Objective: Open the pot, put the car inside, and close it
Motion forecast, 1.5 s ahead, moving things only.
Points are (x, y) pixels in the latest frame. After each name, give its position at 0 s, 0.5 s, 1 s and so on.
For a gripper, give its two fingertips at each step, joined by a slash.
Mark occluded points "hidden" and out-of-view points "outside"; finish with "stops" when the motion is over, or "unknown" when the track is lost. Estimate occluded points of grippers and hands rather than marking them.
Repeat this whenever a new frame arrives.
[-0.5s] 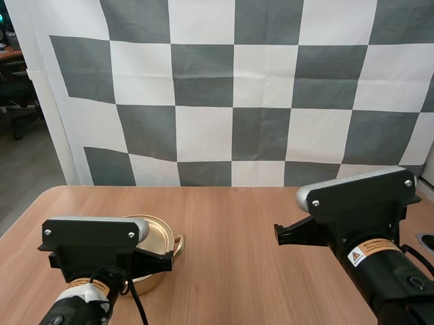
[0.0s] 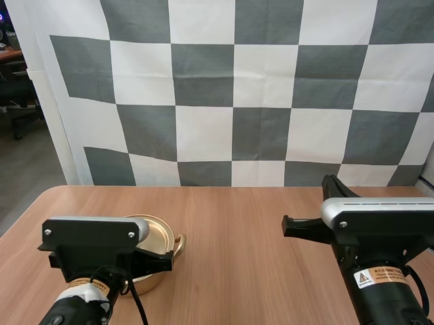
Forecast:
robot's right gripper: (330, 183)/(331, 183) (316, 224)/(316, 224) (314, 232)/(314, 232) (311, 231)/(311, 231)

